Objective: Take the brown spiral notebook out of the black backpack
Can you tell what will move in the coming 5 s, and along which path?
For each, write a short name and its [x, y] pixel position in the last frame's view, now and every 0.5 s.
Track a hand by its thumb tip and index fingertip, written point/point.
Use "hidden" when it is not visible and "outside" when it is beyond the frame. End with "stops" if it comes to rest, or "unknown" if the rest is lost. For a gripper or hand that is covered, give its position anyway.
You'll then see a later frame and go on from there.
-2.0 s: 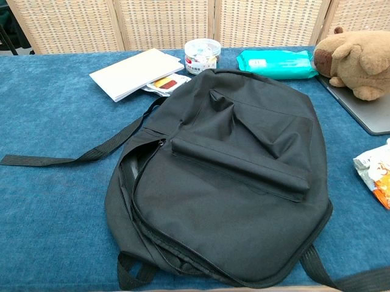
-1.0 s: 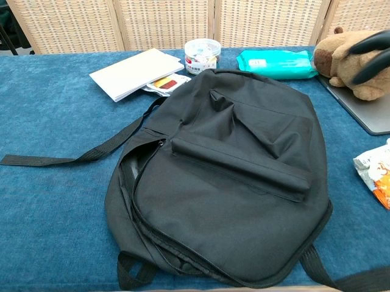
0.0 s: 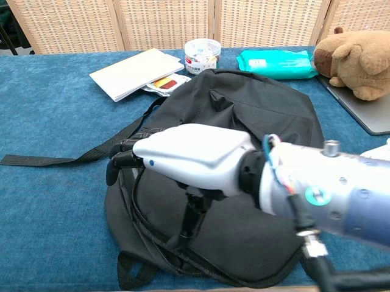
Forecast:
black backpack: [221, 179] [221, 179] [220, 177] [219, 175] [218, 174] stops
left robot hand: outside outside outside outside outside [12, 186]/[60, 102] [107, 218]/[150, 156] [143, 228]/[179, 184] [183, 245]/[219, 203] [220, 236]/[249, 205] [229, 232]/[253, 204]
right robot hand: [167, 245]/[110, 184] [154, 245]/[112, 186] [161, 204]/[135, 181] [169, 187]/[155, 175] [201, 130]/[190, 120] [228, 106]/[218, 96] [223, 109]/[213, 104] [221, 108]/[210, 104] [213, 108]/[202, 108] [210, 109]/[200, 111] [215, 101]/[204, 102]

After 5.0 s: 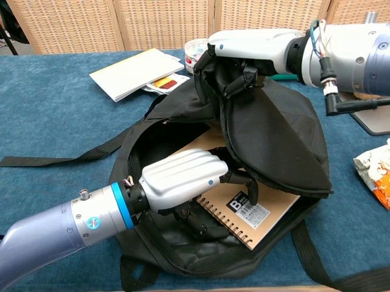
black backpack: [218, 171] [219, 170] [222, 168] [224, 165] [225, 164] [226, 163] stops
brown spiral notebook: [237, 179] [239, 175] [241, 171] [241, 165] [239, 161] [235, 153] [233, 149] [236, 137] [230, 131] [211, 61] [152, 17]
left robot hand: [229, 232]/[253, 204] [236, 227]/[261, 205] [243, 222]/[264, 203] [246, 212]/[258, 201] [243, 201]/[249, 194] [227, 182]/[232, 174] [204, 164]/[210, 155] [182, 120]/[189, 108] [171, 80]/[182, 56] [161, 31]/[160, 5] outside
right robot hand: [215, 101]/[204, 102] [217, 100]/[205, 101] [221, 98]/[208, 100] [227, 95]/[213, 97] [233, 88]/[220, 90] [241, 78]/[230, 80] [251, 72]/[240, 74] [254, 72]/[244, 73] [251, 72]/[241, 73] [255, 71]/[245, 72] [254, 76]/[243, 78]

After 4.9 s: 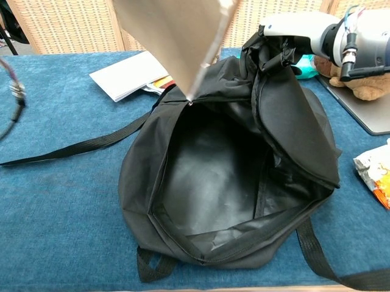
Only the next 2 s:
black backpack: [228, 162] [228, 162] [228, 164] [230, 169] [235, 172]
brown spiral notebook: [177, 15] [84, 21] [57, 70] [81, 116] [63, 161]
right robot hand: [254, 75]/[244, 76] [254, 81]/[243, 83] [251, 93]/[237, 95] [265, 126]/[223, 74] outside

